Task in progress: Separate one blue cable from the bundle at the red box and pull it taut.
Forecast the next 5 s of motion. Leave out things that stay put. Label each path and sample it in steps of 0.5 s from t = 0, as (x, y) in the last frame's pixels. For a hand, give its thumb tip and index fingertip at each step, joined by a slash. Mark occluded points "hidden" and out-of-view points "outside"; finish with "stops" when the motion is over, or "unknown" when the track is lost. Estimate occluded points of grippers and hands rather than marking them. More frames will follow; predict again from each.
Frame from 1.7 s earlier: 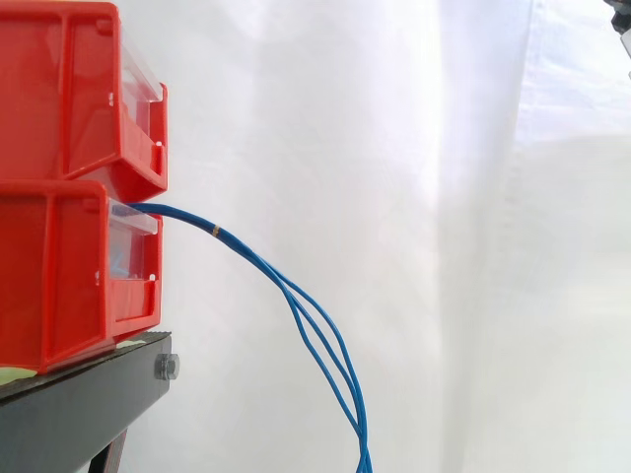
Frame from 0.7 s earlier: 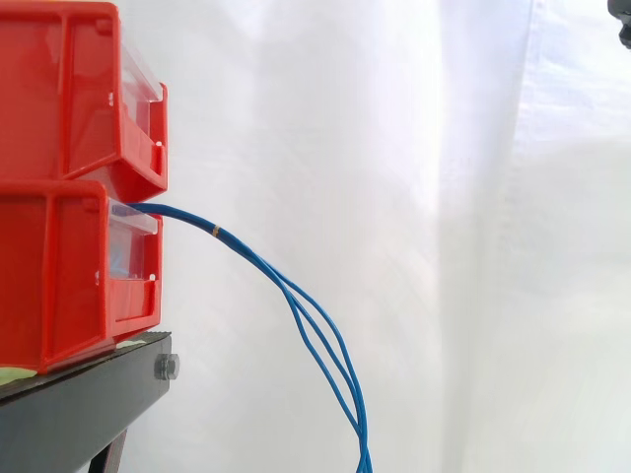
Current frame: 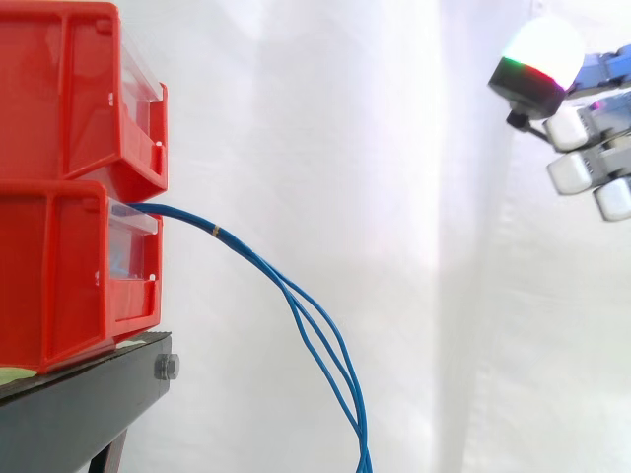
blue cable: (298, 294) (298, 294) (298, 294) (298, 294) (298, 294) (298, 294) (298, 294) (299, 292) (301, 290) (335, 265) (341, 262)
blue cable: (288, 296) (288, 296) (288, 296) (288, 296) (288, 296) (288, 296) (288, 296) (289, 296) (292, 297) (315, 287) (318, 284)
blue cable with tape marker: (291, 296) (291, 296) (291, 296) (291, 296) (291, 296) (291, 296) (291, 296) (292, 295) (295, 294) (329, 274) (334, 272)
five-fingered robot hand: (629, 0)/(537, 51) (576, 7)/(462, 108) (522, 45)/(402, 163) (469, 102)/(352, 217) (381, 171)/(276, 284) (352, 216)/(237, 333) (334, 230)/(223, 332) (323, 227)/(223, 312) (317, 233)/(228, 299) (309, 158)/(221, 262) (300, 174)/(226, 259)

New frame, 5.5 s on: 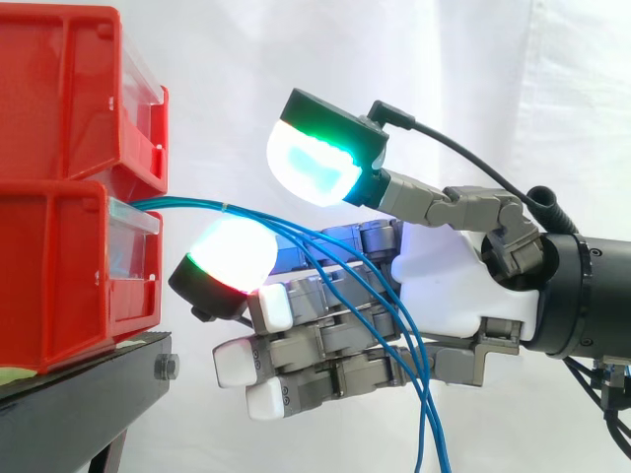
blue cable: (346, 257) (334, 266) (340, 261) (351, 254) (340, 267) (345, 257) (348, 256) (351, 258) (353, 264) (357, 260) (358, 257)
blue cable: (325, 279) (314, 284) (318, 277) (332, 263) (328, 266) (329, 272) (332, 271) (339, 268) (341, 263) (342, 259) (344, 251)
blue cable with tape marker: (341, 266) (328, 273) (333, 264) (345, 250) (334, 262) (337, 263) (341, 262) (351, 254) (355, 251) stops
five-fingered robot hand: (305, 166)/(231, 254) (297, 183)/(229, 263) (288, 182)/(226, 254) (281, 171)/(225, 234) (284, 182)/(232, 238) (297, 168)/(245, 247) (287, 184)/(251, 246) (291, 178)/(257, 243) (294, 189)/(260, 240) (295, 183)/(260, 238) (289, 181)/(258, 233)

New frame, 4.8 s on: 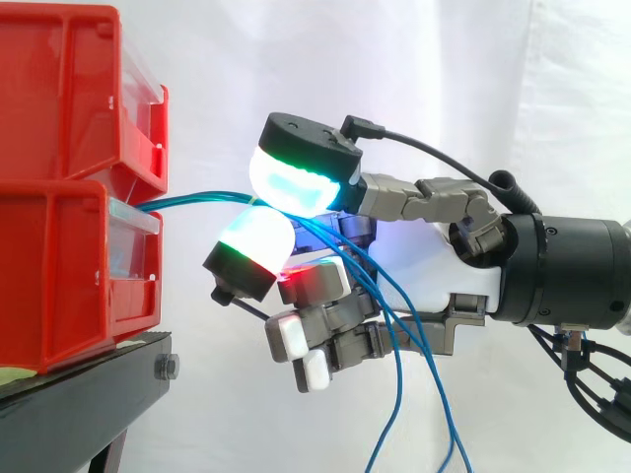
blue cable: (353, 264) (365, 246) (368, 245) (363, 251) (358, 257) (353, 263) (342, 271) (317, 275) (305, 285) (297, 289) (298, 290)
blue cable: (342, 255) (346, 243) (341, 245) (340, 250) (340, 255) (340, 257) (342, 252) (340, 255) (341, 265) (335, 274) (334, 276)
blue cable with tape marker: (359, 252) (359, 242) (357, 237) (353, 244) (348, 251) (348, 254) (360, 247) (357, 250) (353, 254) (344, 262) (345, 265)
five-fingered robot hand: (287, 184)/(259, 236) (292, 175)/(257, 228) (283, 170)/(256, 229) (283, 175)/(256, 231) (283, 180)/(255, 233) (286, 188)/(254, 234) (299, 199)/(254, 234) (294, 175)/(254, 235) (292, 187)/(254, 237) (281, 176)/(256, 249) (279, 199)/(259, 260)

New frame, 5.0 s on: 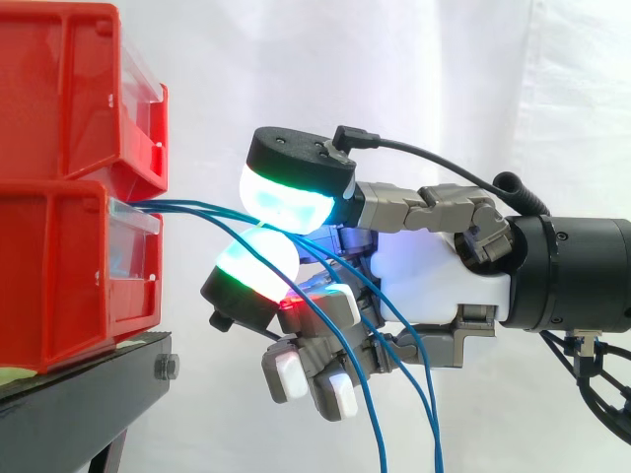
blue cable: (298, 290) (296, 291) (293, 291) (287, 295) (282, 297) (281, 299) (279, 300) (278, 300) (275, 301) (270, 303) (269, 303)
blue cable: (334, 276) (335, 277) (337, 281) (337, 277) (348, 276) (369, 254) (365, 254) (361, 257) stops
blue cable with tape marker: (345, 265) (348, 270) (345, 274) (340, 273) (356, 269) (379, 246) (377, 247) (373, 249) stops
five-fingered robot hand: (279, 201)/(259, 260) (287, 205)/(258, 259) (290, 206)/(259, 263) (291, 183)/(261, 266) (313, 221)/(268, 257) (320, 179)/(284, 238) (314, 180)/(283, 239) (328, 204)/(281, 239) (310, 172)/(281, 240) (316, 193)/(281, 242) (332, 208)/(280, 242)

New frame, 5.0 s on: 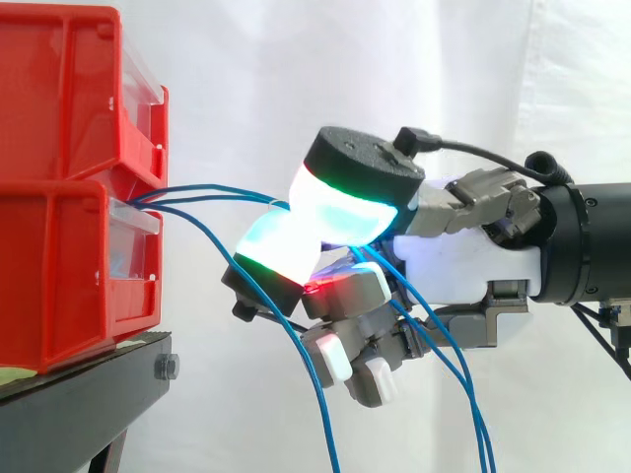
five-fingered robot hand: (333, 210)/(280, 242) (311, 181)/(281, 243) (315, 185)/(281, 240) (315, 184)/(284, 243) (323, 199)/(282, 243) (325, 186)/(281, 243) (310, 180)/(284, 245) (313, 184)/(287, 246) (339, 216)/(288, 240) (331, 207)/(288, 240) (314, 186)/(288, 242)

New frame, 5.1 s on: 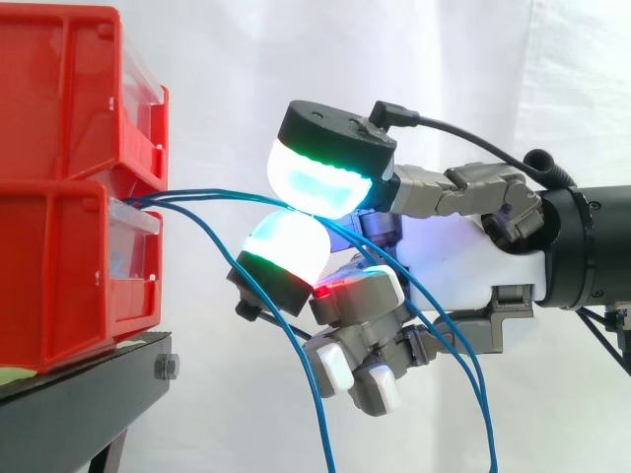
blue cable: (269, 302) (273, 301) (276, 301) (274, 300) (276, 299) (276, 299) (277, 299) (281, 297) (284, 297) (283, 298) (275, 299)
blue cable: (370, 258) (369, 255) (371, 252) (383, 251) (379, 246) (373, 240) (376, 245) (384, 253) (371, 249) (363, 247) (296, 292)
blue cable with tape marker: (379, 251) (380, 251) (383, 249) (394, 243) (398, 240) (398, 238) (394, 239) (396, 245) (381, 248) (375, 252) (384, 247)
five-fingered robot hand: (311, 182)/(288, 242) (317, 183)/(292, 241) (328, 185)/(295, 238) (342, 186)/(299, 234) (308, 169)/(302, 233) (319, 173)/(305, 233) (340, 195)/(305, 233) (367, 227)/(301, 234) (336, 185)/(290, 239) (320, 185)/(289, 240) (365, 243)/(287, 231)

